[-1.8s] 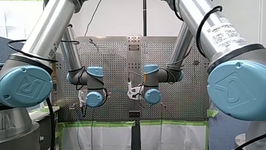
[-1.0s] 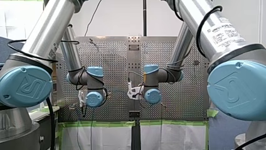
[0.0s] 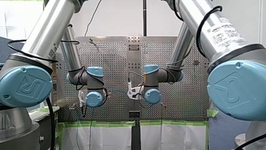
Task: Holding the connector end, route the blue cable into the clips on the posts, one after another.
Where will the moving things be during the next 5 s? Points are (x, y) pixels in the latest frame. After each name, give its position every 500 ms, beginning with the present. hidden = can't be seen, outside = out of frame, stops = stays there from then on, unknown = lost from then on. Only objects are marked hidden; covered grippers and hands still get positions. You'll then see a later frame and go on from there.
blue cable: (92, 116) (92, 116) (92, 116) (92, 116) (92, 116) (92, 117) (91, 119) (91, 119) (91, 119) (92, 115) (89, 109)
robot's left gripper: (105, 91) (105, 91) (105, 91) (105, 91) (105, 91) (104, 94) (103, 99) (103, 99) (103, 99) (105, 94) (99, 87)
robot's right gripper: (142, 89) (142, 89) (142, 89) (142, 89) (142, 89) (142, 89) (142, 89) (143, 91) (145, 95) (145, 87) (139, 69)

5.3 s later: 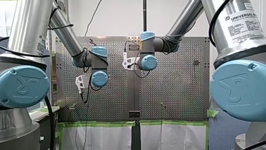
blue cable: (88, 105) (82, 100) (77, 95) (71, 90) (71, 85) (72, 84) (74, 83) (75, 83) (76, 84) stops
robot's left gripper: (99, 78) (98, 61) (93, 48) (83, 37) (84, 38) (83, 40) (82, 36) (84, 40) stops
robot's right gripper: (136, 64) (132, 61) (125, 64) (120, 57) (117, 47) (115, 40) (114, 39) (112, 41) (114, 41) (114, 41) (113, 44)

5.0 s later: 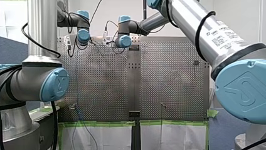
blue cable: (77, 85) (76, 86) (73, 86) (71, 86) (72, 86) (77, 87) (78, 86) (80, 86) (81, 84) (86, 85) (84, 86)
robot's left gripper: (84, 42) (84, 43) (84, 47) (84, 47) (84, 47) (82, 49) (81, 46) (83, 43) (87, 34) (90, 39) (90, 41)
robot's right gripper: (113, 44) (115, 43) (116, 44) (117, 44) stops

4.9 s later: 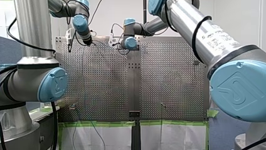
robot's left gripper: (90, 41) (90, 39) (90, 38) (91, 38) (97, 40) (98, 38) (98, 42) (98, 44) (98, 44) (99, 44) (102, 51)
robot's right gripper: (118, 46) (118, 46) (118, 46) (118, 46) (117, 46) (116, 46) (117, 46) (117, 46) (117, 46) (119, 47) (123, 53)

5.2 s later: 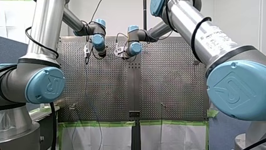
blue cable: (86, 85) (79, 82) (79, 80) (79, 78) (79, 76) (79, 73) (82, 72) (83, 69) (83, 65) (86, 65) (87, 66)
robot's left gripper: (104, 54) (108, 61) (109, 63) (112, 66) (114, 78) (119, 84) (125, 86) (130, 91) (136, 102) (141, 104) (142, 104)
robot's right gripper: (124, 56) (126, 62) (129, 68) (131, 74) (135, 80) (138, 85) (143, 90) (148, 96) (154, 102) (163, 106) (170, 106)

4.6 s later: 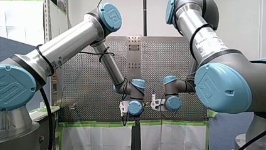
blue cable: (86, 65) (88, 66) (90, 66) (92, 67) (95, 68) (98, 69) (100, 69) (103, 69) (105, 69) stops
robot's left gripper: (141, 104) (142, 104) (144, 110) (150, 111) (152, 110) (156, 111) (157, 111) (160, 109) (158, 110) (161, 107) (160, 107)
robot's right gripper: (164, 107) (169, 105) (168, 104) (170, 105) (175, 109) (178, 111) (179, 110) (180, 108) (183, 111) (183, 109) (184, 107)

